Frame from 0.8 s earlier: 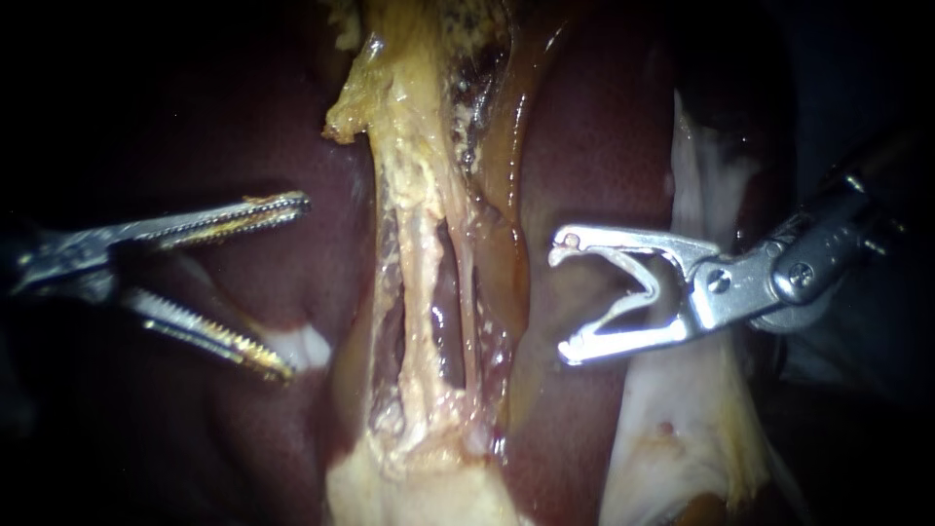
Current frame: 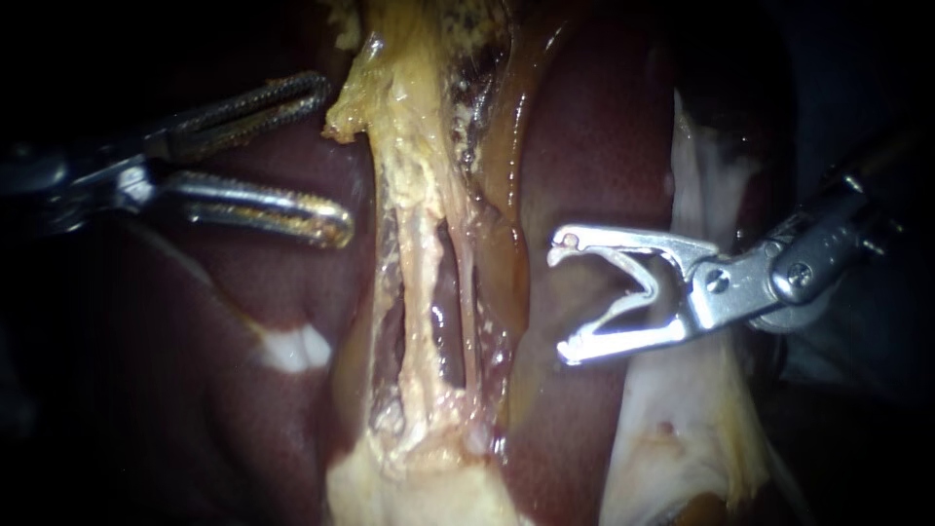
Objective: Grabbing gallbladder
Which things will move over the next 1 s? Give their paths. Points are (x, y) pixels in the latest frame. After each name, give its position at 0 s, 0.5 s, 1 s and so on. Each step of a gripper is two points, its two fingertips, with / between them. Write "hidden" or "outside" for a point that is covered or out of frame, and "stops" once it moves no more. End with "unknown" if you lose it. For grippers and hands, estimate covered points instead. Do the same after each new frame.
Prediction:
left gripper: (327, 85)/(351, 229) (361, 51)/(396, 164) (393, 91)/(402, 99)

